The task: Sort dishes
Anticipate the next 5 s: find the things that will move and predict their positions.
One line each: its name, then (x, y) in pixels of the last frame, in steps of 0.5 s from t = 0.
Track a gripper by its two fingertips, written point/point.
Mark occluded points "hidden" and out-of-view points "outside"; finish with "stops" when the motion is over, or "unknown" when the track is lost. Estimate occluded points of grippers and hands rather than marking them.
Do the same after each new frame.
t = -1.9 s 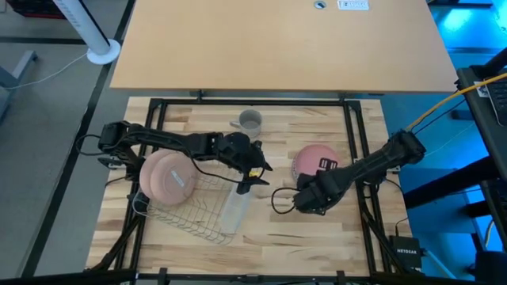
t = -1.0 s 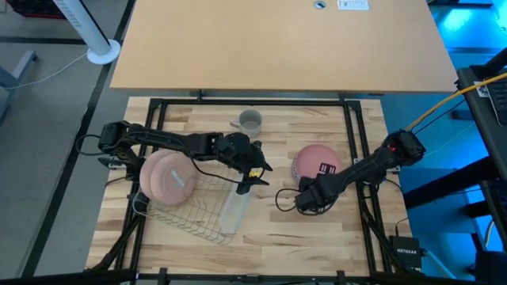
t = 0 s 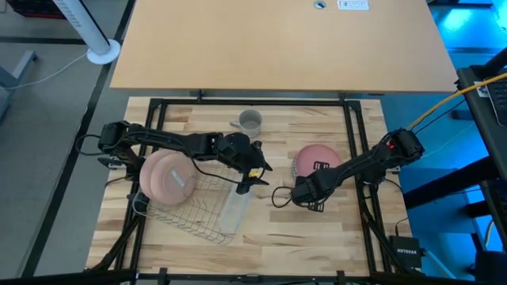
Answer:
dark pink plate: (318, 166) (312, 168) (300, 176) (284, 187) (278, 189) (275, 191) (272, 190) (251, 175) (203, 157) (182, 167) (181, 177)
robot's left gripper: (272, 171)/(269, 184) (272, 171)/(267, 184) (270, 170)/(264, 182) (268, 190)/(259, 201) (265, 194)/(261, 200) (262, 198)/(262, 198) (254, 195)/(254, 196) (244, 187)/(244, 187) (194, 143)/(195, 143) (187, 163)/(188, 163) (189, 173)/(189, 173)
robot's right gripper: (316, 187)/(316, 186) (314, 183)/(314, 183) (311, 197)/(311, 197) (301, 207)/(300, 207) (293, 209)/(293, 209) (292, 208)/(291, 204) (291, 204)/(289, 197) (289, 166)/(289, 157) (289, 140)/(290, 131) (285, 128)/(286, 120) (285, 132)/(285, 125)

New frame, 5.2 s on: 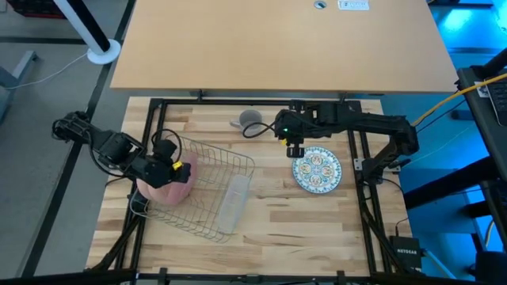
dark pink plate: (181, 178) (181, 178) (183, 178) (180, 180) (176, 180) (172, 180) stops
robot's left gripper: (189, 173)/(189, 173) (188, 173)/(188, 173) (189, 172)/(190, 172) (186, 177)/(187, 177) (178, 175)/(180, 176) (168, 172)/(175, 173) (171, 175)/(178, 176) (177, 171)/(184, 172) (173, 169)/(180, 172) (173, 167)/(179, 170) (170, 170)/(177, 174)

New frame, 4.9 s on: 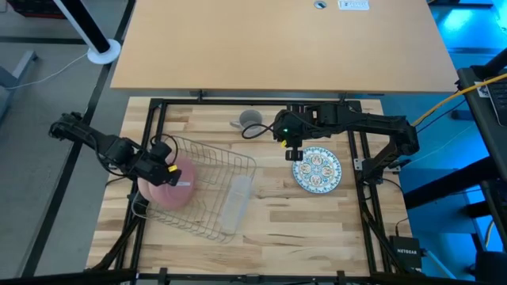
robot's left gripper: (172, 169)/(178, 173) (169, 170)/(178, 177) (167, 167)/(176, 174) (167, 164)/(175, 172) (171, 149)/(180, 157) (228, 141)/(231, 156) (239, 150)/(240, 166) stops
robot's right gripper: (283, 137)/(283, 130) (283, 137)/(283, 130) (283, 138)/(283, 131) (283, 138)/(283, 131) (283, 138)/(283, 131) (298, 158)/(298, 152) (309, 179)/(312, 173) (308, 197)/(311, 191) (309, 194)/(312, 189) (307, 191)/(310, 186) (306, 190)/(309, 185)

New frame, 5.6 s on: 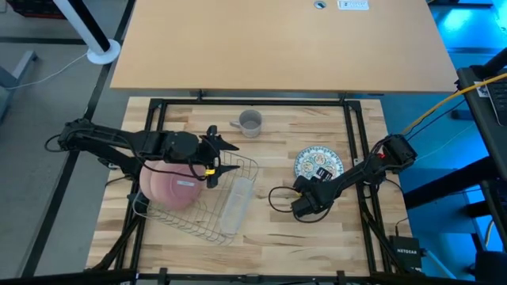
blue patterned plate: (319, 169) (321, 167) (323, 165) (314, 174) (305, 183) (297, 191) (295, 198) (295, 201) stops
robot's right gripper: (307, 188)/(310, 183) (308, 184)/(309, 184) (307, 185)/(308, 185) (297, 192)/(297, 192) (292, 204)/(292, 203) (288, 220)/(289, 215) (286, 228)/(288, 223) (288, 231)/(289, 226) (287, 233)/(289, 224) (290, 237)/(292, 228) (284, 228)/(287, 219)

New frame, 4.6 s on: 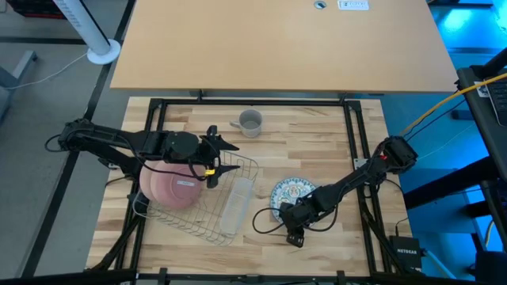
robot's left gripper: (239, 150)/(240, 166) (239, 150)/(240, 166) (250, 175)/(247, 191) (253, 170)/(250, 186) stops
robot's right gripper: (289, 235)/(291, 227) (284, 226)/(286, 218) (290, 224)/(293, 216) (321, 194)/(328, 187) (330, 175)/(335, 171) (310, 183)/(314, 182) (317, 192)/(323, 192) (317, 196)/(323, 195) (311, 199)/(317, 198) stops

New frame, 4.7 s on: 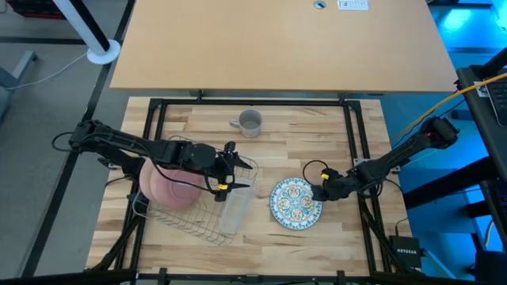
blue patterned plate: (295, 203) (290, 204) (285, 205) (285, 206) (285, 208) (284, 209) (284, 210) (280, 211) (277, 211) stops
robot's left gripper: (252, 170)/(250, 186) (252, 170)/(250, 186) (255, 169)/(252, 185) (268, 179)/(265, 195) (277, 210)/(270, 224) (275, 229)/(269, 245) (268, 252)/(261, 266) (277, 245)/(272, 259) (278, 238)/(273, 251) (278, 230)/(275, 241) (277, 233)/(276, 235)
robot's right gripper: (312, 198)/(317, 198) (312, 199)/(313, 199) (306, 198)/(307, 198) (305, 198)/(305, 198) (304, 200)/(305, 200) (304, 201)/(305, 201) (305, 202)/(305, 202) (303, 204)/(304, 204) (299, 205)/(299, 205) (298, 207)/(299, 208) (300, 209)/(300, 209)

